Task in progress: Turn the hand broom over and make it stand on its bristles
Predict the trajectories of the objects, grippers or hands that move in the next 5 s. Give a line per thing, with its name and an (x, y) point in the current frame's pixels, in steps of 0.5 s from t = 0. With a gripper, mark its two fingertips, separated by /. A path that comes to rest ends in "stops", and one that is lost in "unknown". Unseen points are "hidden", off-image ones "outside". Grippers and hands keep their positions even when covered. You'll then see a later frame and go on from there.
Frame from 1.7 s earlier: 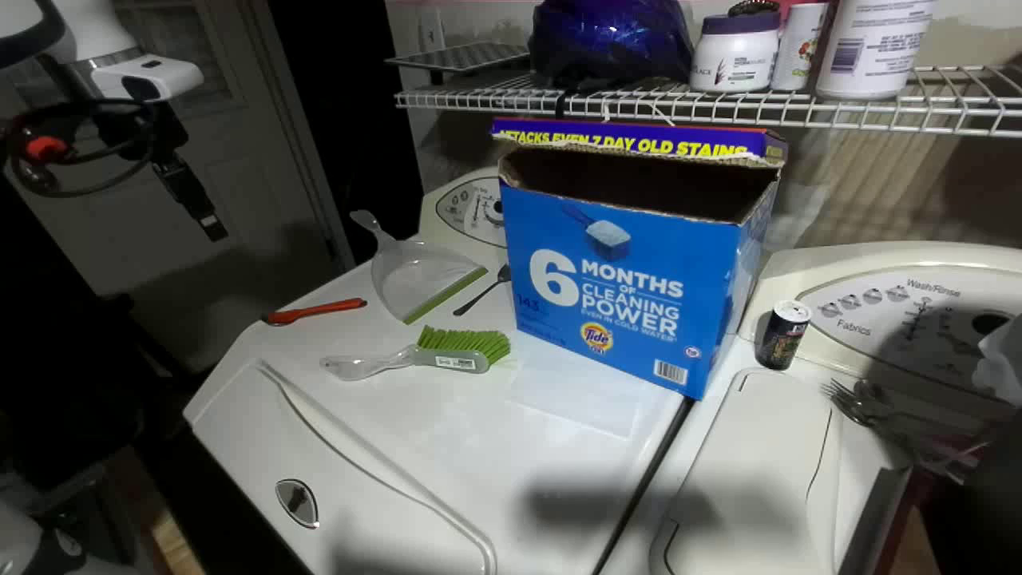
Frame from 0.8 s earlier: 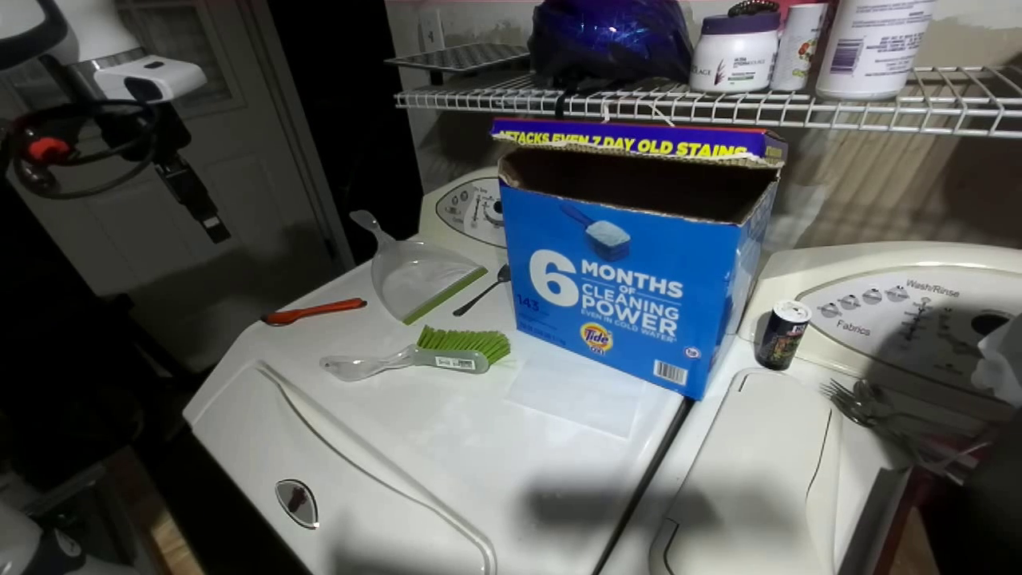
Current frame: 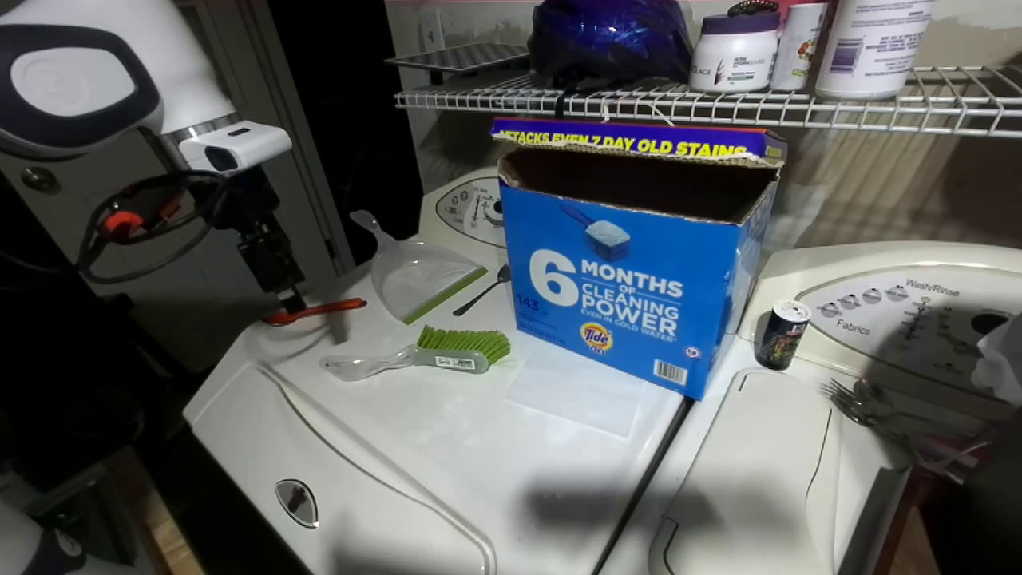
gripper: (299, 310)/(299, 284) (299, 311)/(300, 284) (299, 311)/(300, 284) (298, 312)/(299, 285) (308, 329)/(311, 300) (327, 327)/(331, 296) (341, 351)/(349, 317) (351, 368)/(362, 330) (361, 380)/(372, 348) (376, 375)/(380, 363) (369, 372)/(370, 370)

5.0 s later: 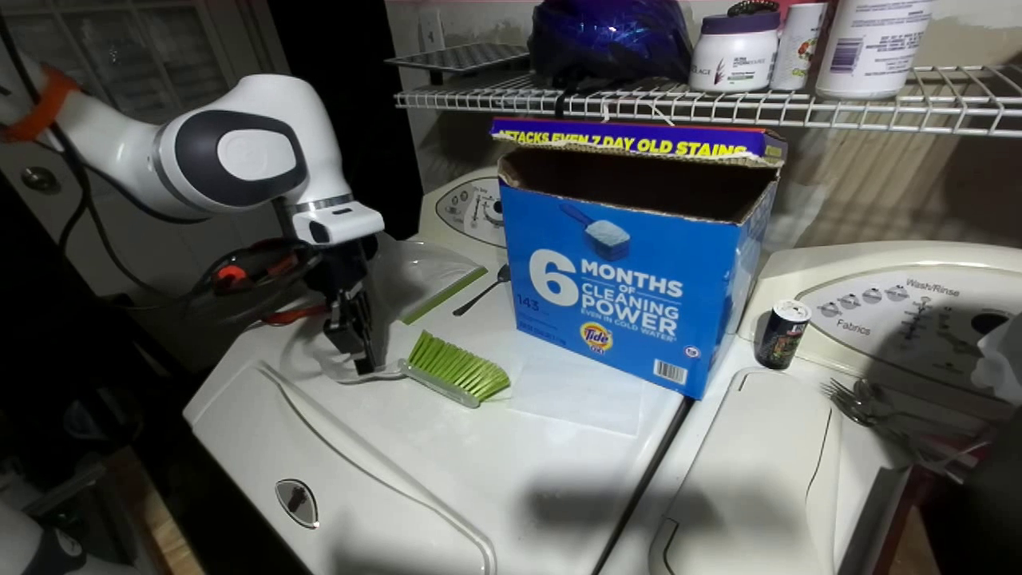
hand broom with green bristles: (425, 369) (420, 372) (415, 376) (412, 376) (416, 362) (424, 347) (431, 335) (438, 323) stops
gripper: (369, 372)/(370, 370) (366, 371)/(367, 369) (365, 379)/(365, 379) (369, 375)/(368, 377) (391, 359)/(389, 362) (411, 332)/(409, 336) (426, 314)/(424, 319) (428, 305)/(426, 310) (414, 297)/(413, 301) (417, 296)/(416, 300) (419, 305)/(417, 309)

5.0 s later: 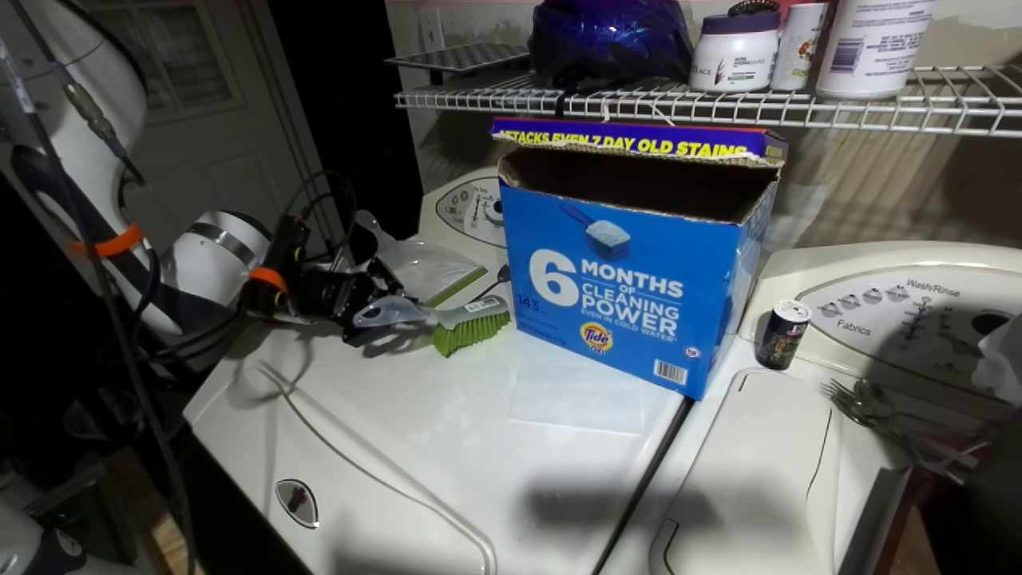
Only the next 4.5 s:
hand broom with green bristles: (438, 319) (439, 328) (436, 332) (432, 336) stops
gripper: (419, 305)/(417, 309) (420, 302)/(412, 326) (419, 285)/(401, 339) (407, 300)/(375, 361) (391, 308)/(353, 364) (385, 304)/(356, 353) (364, 333)/(346, 360) (380, 325)/(376, 340) (391, 294)/(395, 295) (388, 265)/(397, 250)

